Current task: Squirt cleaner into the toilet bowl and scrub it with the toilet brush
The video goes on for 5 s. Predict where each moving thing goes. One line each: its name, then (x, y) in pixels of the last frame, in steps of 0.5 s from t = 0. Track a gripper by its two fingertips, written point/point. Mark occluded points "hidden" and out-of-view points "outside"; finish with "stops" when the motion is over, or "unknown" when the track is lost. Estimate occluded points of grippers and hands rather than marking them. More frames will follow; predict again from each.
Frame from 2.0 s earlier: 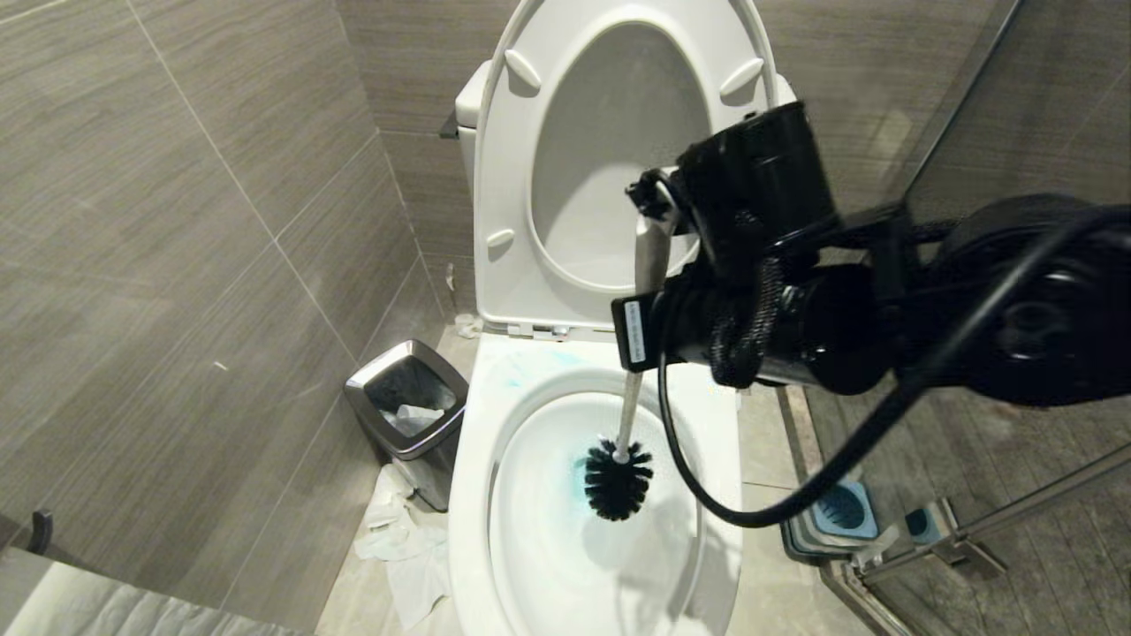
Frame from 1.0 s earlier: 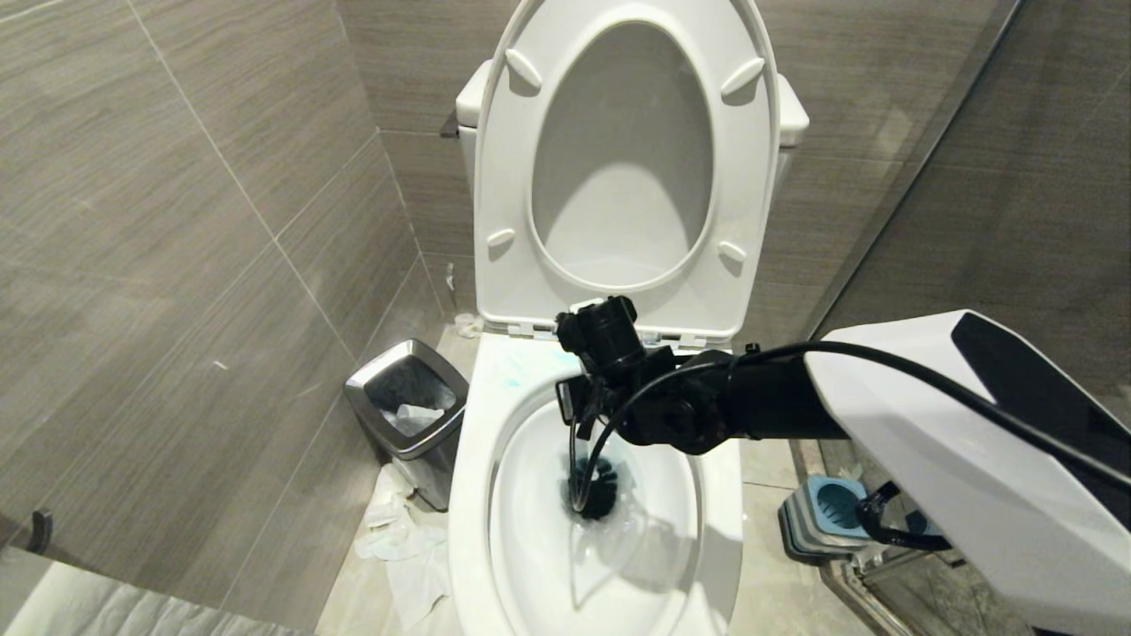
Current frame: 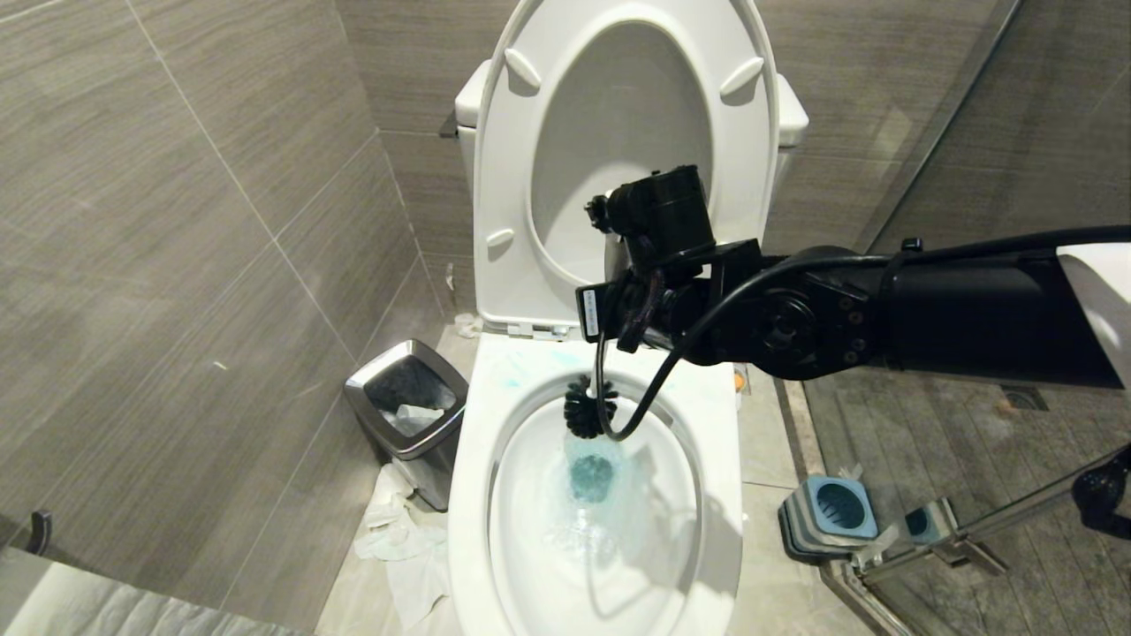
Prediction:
toilet brush with white handle and black bristles: (601, 348) (595, 407) (595, 417) (600, 371) (596, 399) (595, 385) (604, 349) (626, 343) (618, 365) (601, 380) (579, 394)
robot's right gripper: (604, 298)/(616, 296) (588, 359)/(599, 357) (588, 378)/(598, 375) (599, 314)/(611, 311) (590, 350)/(601, 347) (583, 376)/(593, 373) (597, 292)/(610, 289) (634, 287)/(649, 285) (620, 317)/(633, 315) (591, 329)/(602, 326) (572, 345)/(583, 342)

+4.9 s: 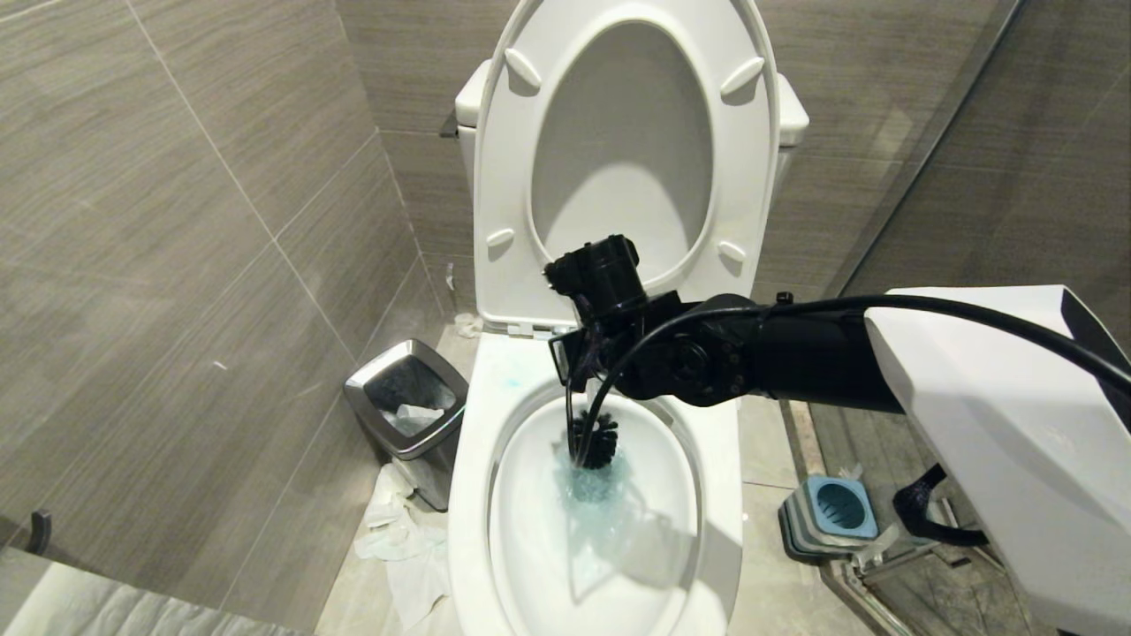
toilet brush with white handle and black bristles: (590, 389) (546, 409) (563, 474) (643, 470) (649, 419) (614, 392) (565, 418) (548, 487) (617, 467) (639, 414) (604, 417)
robot's right gripper: (581, 340)/(592, 337) (535, 349)/(546, 345) (543, 414)/(556, 408) (649, 433)/(662, 428) (664, 361)/(676, 358) (611, 335)/(622, 333) (537, 353)/(548, 351) (535, 432)/(547, 427) (642, 426)/(655, 421) (638, 346)/(651, 343) (598, 368)/(609, 364)

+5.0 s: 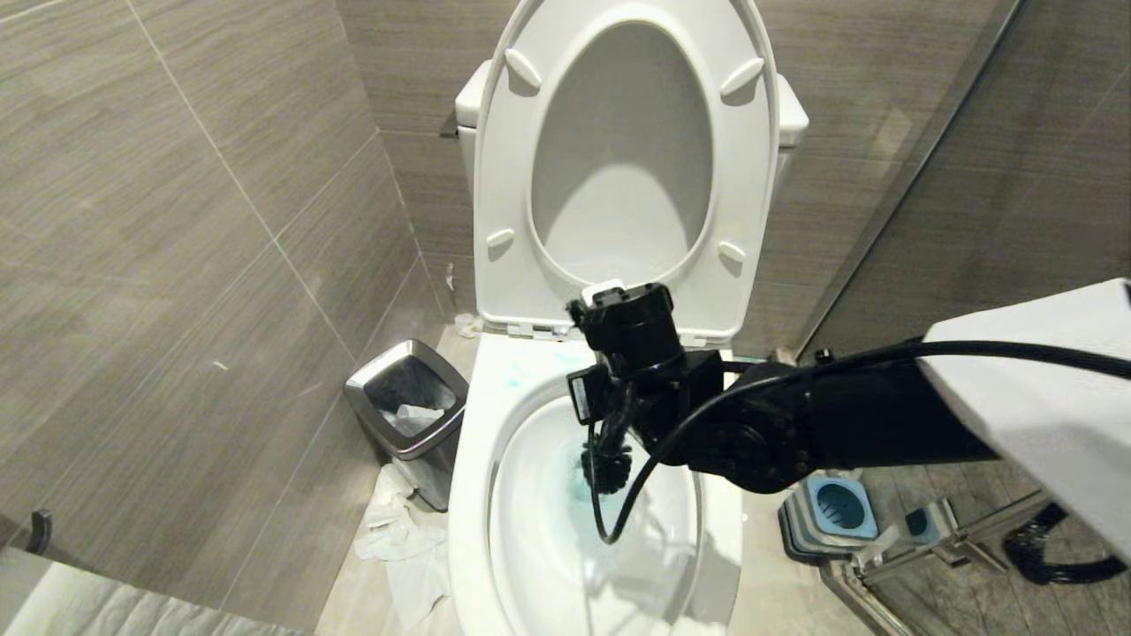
toilet brush with white handle and black bristles: (604, 417) (587, 441) (594, 391) (596, 385) (614, 413) (635, 429) (641, 453) (604, 493) (578, 440) (575, 396) (624, 418)
robot's right gripper: (598, 368)/(609, 364) (583, 404)/(593, 400) (593, 323)/(604, 319) (592, 340)/(603, 336) (584, 392)/(594, 388) (602, 379)/(613, 375) (650, 407)/(662, 402) (598, 444)/(610, 438) (534, 381)/(546, 376) (571, 342)/(581, 338) (626, 368)/(637, 363)

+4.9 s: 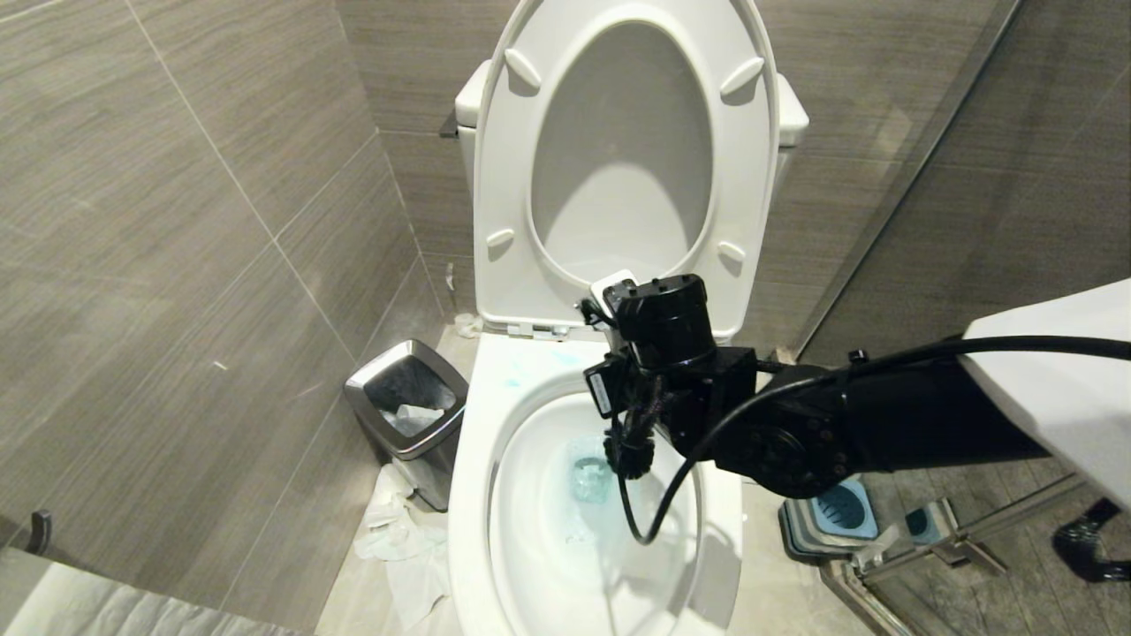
toilet brush with white handle and black bristles: (622, 405) (629, 454) (622, 443) (615, 427) (608, 412) (614, 476) (555, 501) (574, 467) (606, 424) (606, 494) (561, 515)
robot's right gripper: (612, 355)/(623, 350) (620, 402)/(632, 395) (545, 385)/(557, 378) (548, 344)/(559, 339) (594, 360)/(604, 355) (608, 432)/(619, 424) (539, 447)/(550, 439) (530, 380)/(541, 374) (591, 359)/(601, 354) (601, 444)/(612, 436) (540, 475)/(553, 465)

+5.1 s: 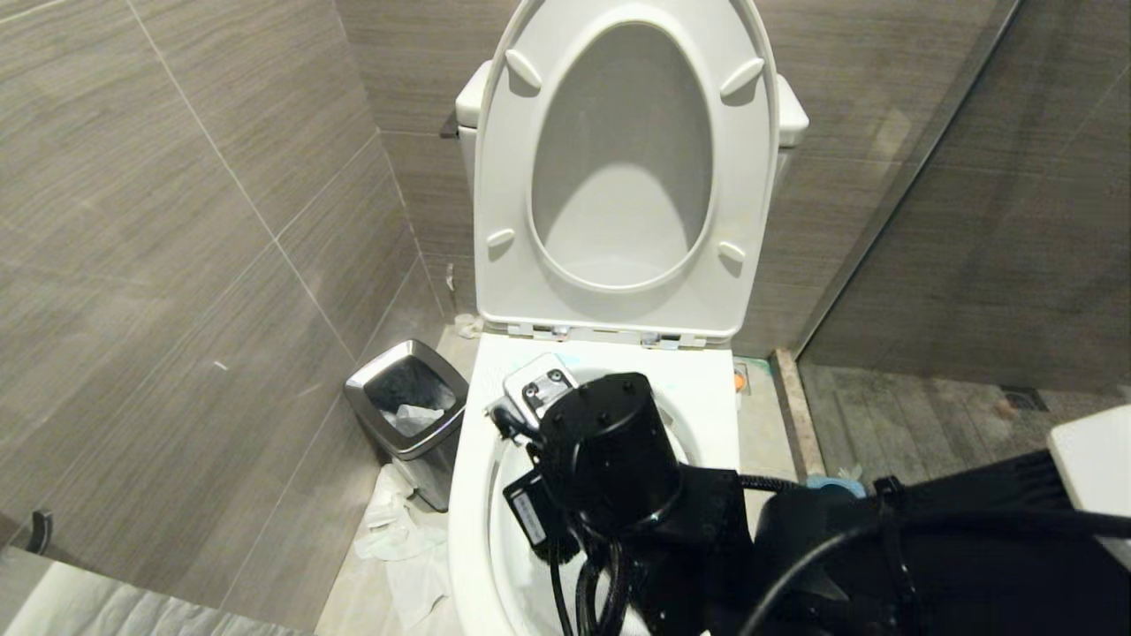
toilet brush with white handle and black bristles: (548, 519) (587, 442) (583, 440) (589, 413) (592, 412) (587, 432) (593, 430) (612, 420) (620, 434) (563, 457) (548, 421)
robot's right gripper: (537, 443)/(550, 436) (581, 391)/(592, 386) (575, 386)/(584, 382) (576, 385)/(586, 381) (586, 345)/(597, 341) (575, 393)/(584, 388) (576, 369)/(585, 365) (604, 368)/(615, 364) (620, 390)/(630, 385) (561, 436)/(574, 429) (516, 362)/(528, 357)

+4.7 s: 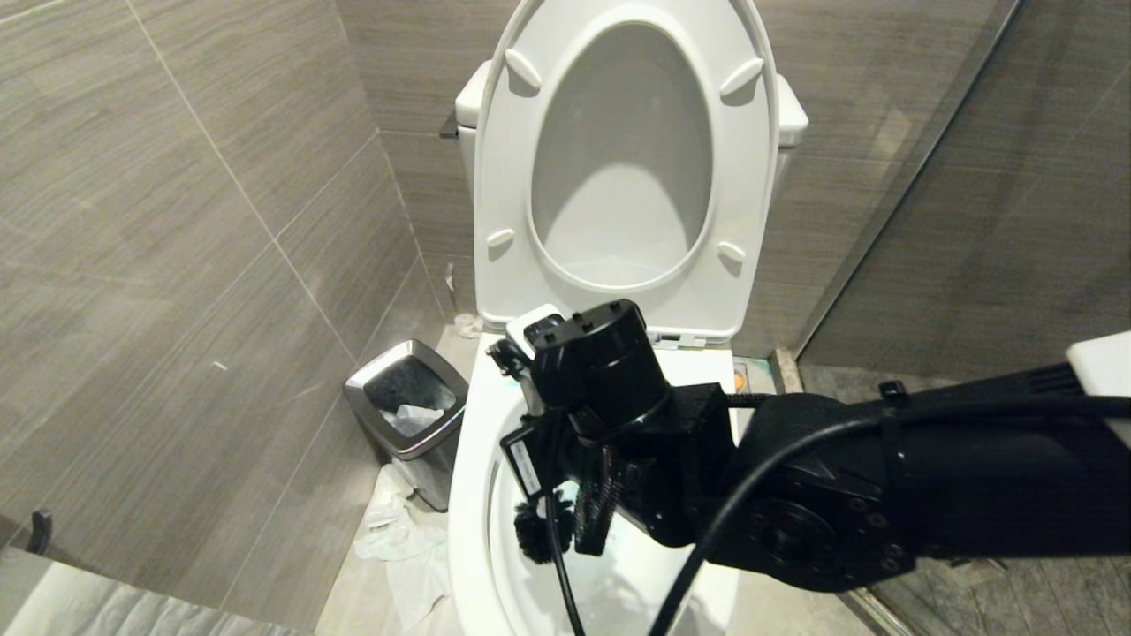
toilet brush with white handle and black bristles: (537, 468) (559, 384) (600, 369) (633, 346) (643, 340) (715, 307) (838, 284) (895, 322) (888, 370) (882, 417) (873, 455)
robot's right gripper: (530, 415)/(543, 408) (549, 340)/(560, 335) (597, 314)/(608, 310) (634, 307)/(647, 303) (641, 334)/(654, 330) (709, 268)/(724, 264) (887, 209)/(903, 207) (913, 279)/(927, 278) (917, 338)/(929, 338) (903, 380)/(915, 380) (893, 416)/(904, 417)

